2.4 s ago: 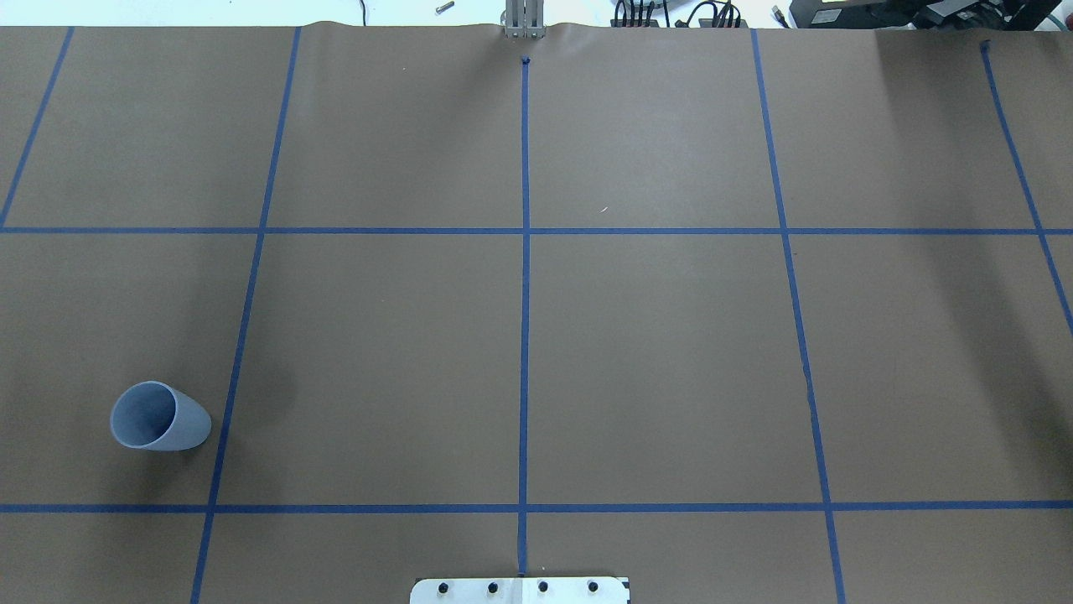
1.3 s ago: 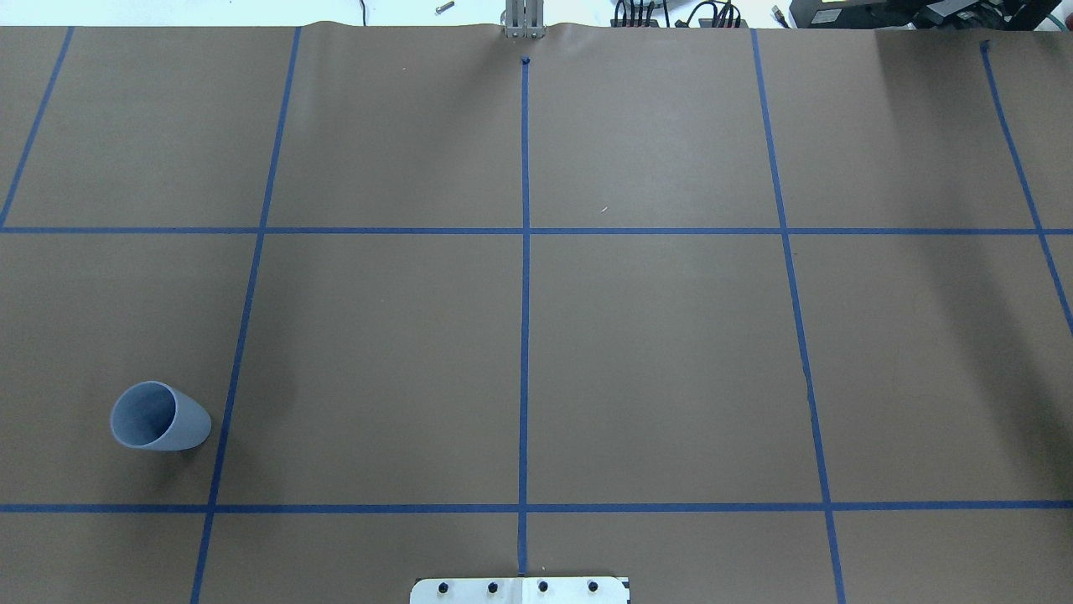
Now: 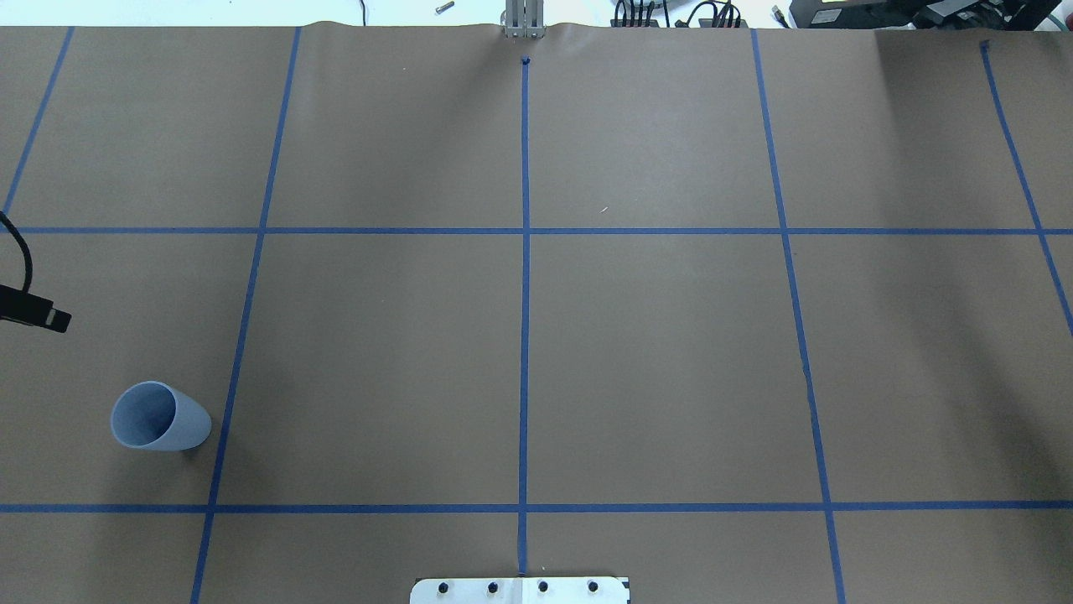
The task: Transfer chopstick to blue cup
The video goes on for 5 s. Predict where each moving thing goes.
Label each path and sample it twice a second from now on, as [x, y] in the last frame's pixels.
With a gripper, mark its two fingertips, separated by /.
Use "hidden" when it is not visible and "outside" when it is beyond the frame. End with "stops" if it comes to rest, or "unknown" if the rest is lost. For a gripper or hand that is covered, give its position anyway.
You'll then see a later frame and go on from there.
blue cup: [159, 416] [159, 416] [158, 415] [215, 392] [332, 345] [459, 309] [521, 317] stops
robot's left gripper: [3, 314]/[66, 325] [82, 375]/[142, 390] [103, 399]/[146, 411] [137, 407]/[140, 408] [229, 362]/[232, 362] [426, 312]/[429, 312] [493, 322]/[497, 322] [484, 314]/[513, 311] [347, 228]/[418, 226] [71, 141]/[132, 161] outside
robot's right gripper: outside [1071, 238]/outside [1071, 238]/outside [1071, 237]/outside [1068, 234]/outside [1066, 235]/outside [1064, 235]/outside [1063, 231]/outside outside outside outside

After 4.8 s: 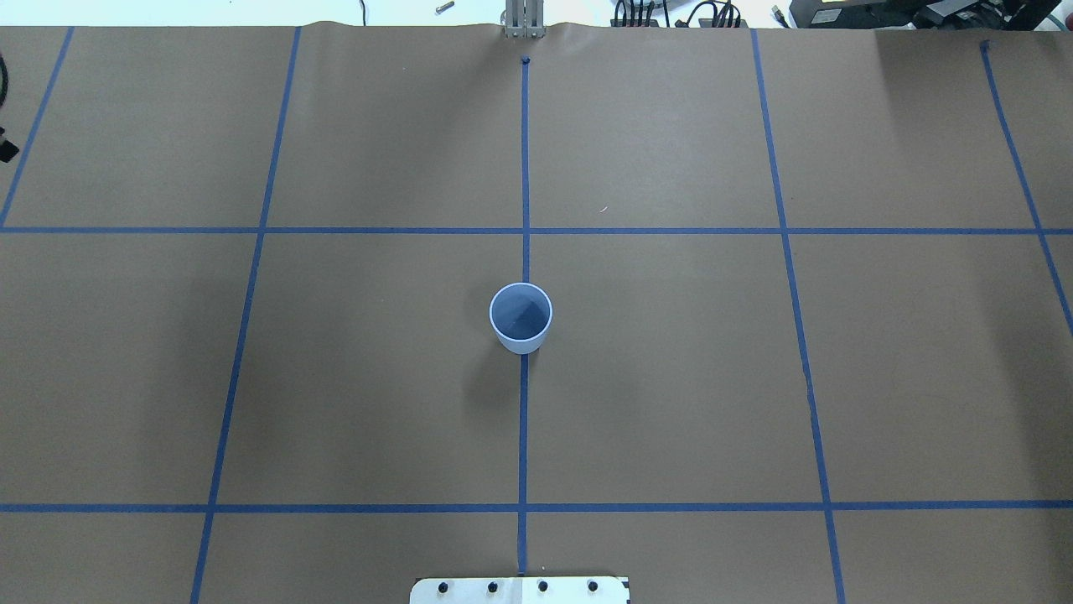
pink chopstick: hidden hidden hidden hidden hidden hidden hidden hidden [1040, 159] [891, 168] [669, 190]
robot's left gripper: outside/[10, 157] outside outside outside outside outside outside outside outside outside outside
robot's right gripper: outside outside outside outside outside outside outside outside outside [926, 65]/[933, 69] [701, 122]/[708, 127]

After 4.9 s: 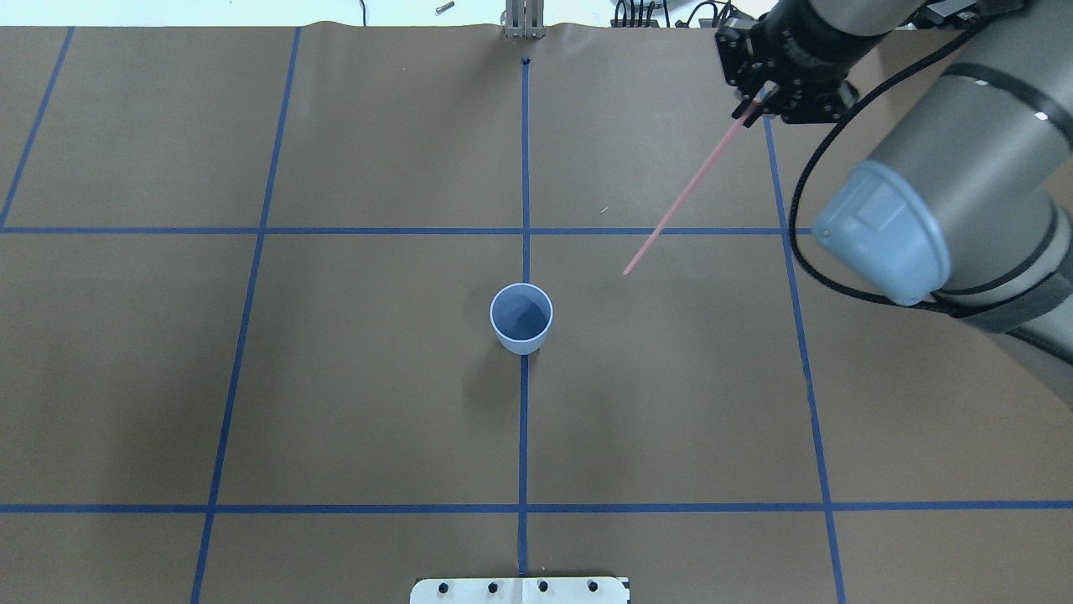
pink chopstick: [697, 180] [580, 227] [558, 274] [553, 285] [549, 297] stops
robot's right gripper: [738, 112]/[745, 117] [621, 163]/[628, 168] [595, 211]/[601, 216] [579, 248]/[585, 251] [560, 211]/[607, 238] [649, 105]/[726, 131] [861, 60]/[945, 64] [1023, 142]/outside outside outside outside

